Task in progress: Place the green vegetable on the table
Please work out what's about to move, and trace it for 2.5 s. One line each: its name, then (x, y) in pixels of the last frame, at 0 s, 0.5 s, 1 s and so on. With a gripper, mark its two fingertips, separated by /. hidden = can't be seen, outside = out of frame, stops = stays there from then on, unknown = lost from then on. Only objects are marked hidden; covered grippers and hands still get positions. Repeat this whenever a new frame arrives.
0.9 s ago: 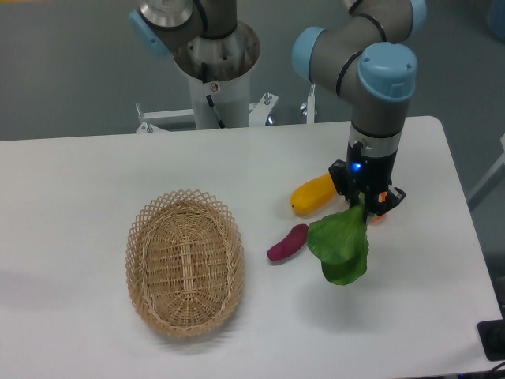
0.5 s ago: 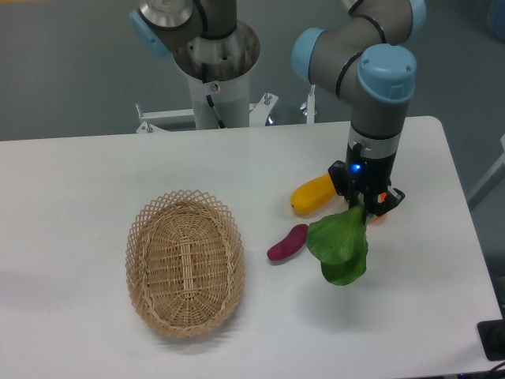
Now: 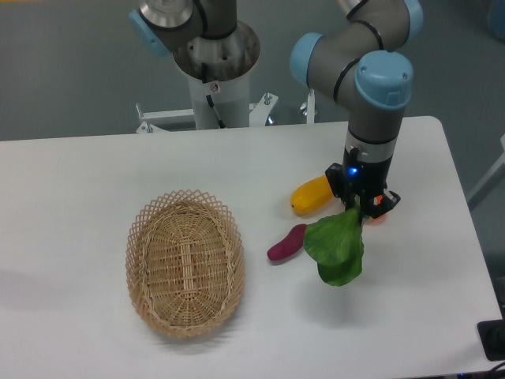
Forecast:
green leafy vegetable: (337, 244) (338, 258) (352, 283) (354, 290) stops
black robot gripper: (350, 207)/(367, 215) (349, 223)/(366, 231) (362, 249)/(378, 258) (358, 254)/(385, 269) (360, 239)/(405, 264) (355, 216)/(401, 242)

